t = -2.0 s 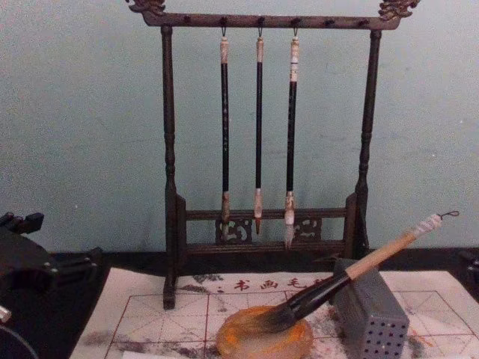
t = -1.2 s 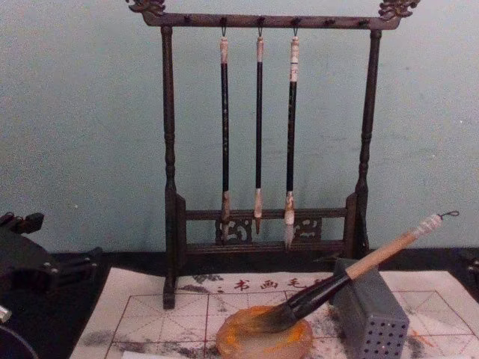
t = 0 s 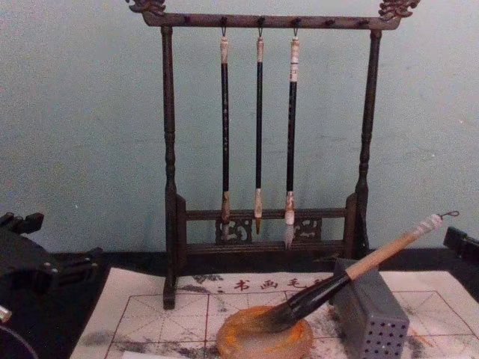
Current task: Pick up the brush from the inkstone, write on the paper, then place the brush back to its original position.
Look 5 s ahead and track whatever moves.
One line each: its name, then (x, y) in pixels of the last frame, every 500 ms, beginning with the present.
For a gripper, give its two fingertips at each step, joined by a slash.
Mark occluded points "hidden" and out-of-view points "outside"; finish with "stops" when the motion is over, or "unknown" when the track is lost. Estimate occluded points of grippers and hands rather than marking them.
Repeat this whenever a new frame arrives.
robot's right gripper: (452, 233)/outside (438, 230)/outside (418, 219)/(452, 242) (403, 218)/(430, 248) (404, 219)/(431, 248) (409, 213)/(429, 251) (399, 212)/(415, 255) (391, 211)/(406, 255) (392, 211)/(407, 254) (393, 211)/(407, 254) (394, 219)/(404, 246)

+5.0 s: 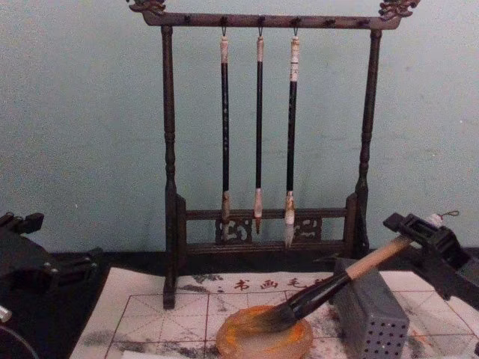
large calligraphy brush: (335, 282) (335, 283) (335, 283) (334, 275) (340, 258) (349, 259) (357, 259) (366, 260) (339, 265) (311, 266) (284, 273)
robot's right gripper: (394, 219)/(404, 246) (399, 230)/(402, 239) (399, 230)/(402, 238) (402, 225)/(404, 234) (409, 206)/(411, 215) (436, 182)/(438, 192) (458, 175)/(460, 185) (438, 182)/(440, 191) (403, 185)/(406, 193) (366, 181)/(370, 188) (328, 186)/(332, 192)

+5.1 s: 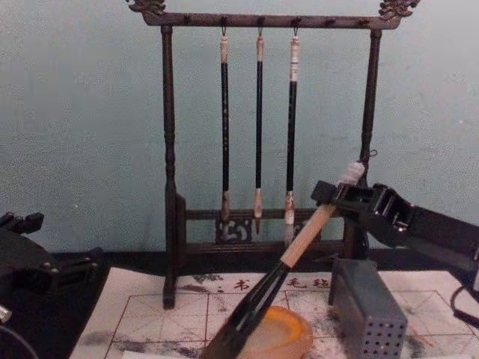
large calligraphy brush: (278, 274) (272, 289) (276, 292) (264, 301) (259, 306) (260, 309) (276, 306) (290, 303) (297, 292) (298, 277) (301, 267)
robot's right gripper: (321, 189)/(326, 195) (311, 200)/(316, 205) (312, 201)/(317, 206) (299, 209)/(304, 213) (293, 213)/(298, 216) (293, 215)/(298, 218) (308, 212)/(313, 215) (323, 209)/(328, 213) (334, 196)/(339, 200) (337, 187)/(342, 192) (351, 180)/(357, 185)

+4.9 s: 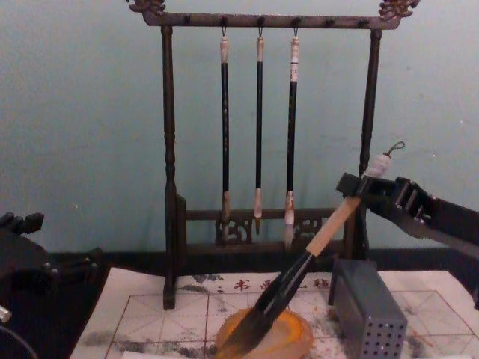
large calligraphy brush: (299, 268) (313, 264) (318, 263) (320, 266) (326, 272) (331, 278) (333, 281) stops
robot's right gripper: (347, 180)/(352, 186) (360, 187)/(366, 193) (368, 189)/(374, 195) (373, 195)/(379, 201) (381, 208)/(387, 215) (389, 219)/(395, 226) (396, 227)/(402, 235) (395, 226)/(401, 234) (394, 225)/(401, 234) (385, 215)/(406, 242) (381, 210)/(412, 247)

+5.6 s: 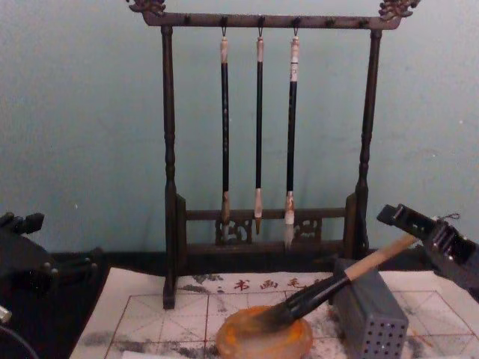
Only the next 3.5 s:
robot's right gripper: (387, 212)/(419, 249) (407, 234)/(447, 259) (426, 268)/(476, 275) (436, 268)/outside stops

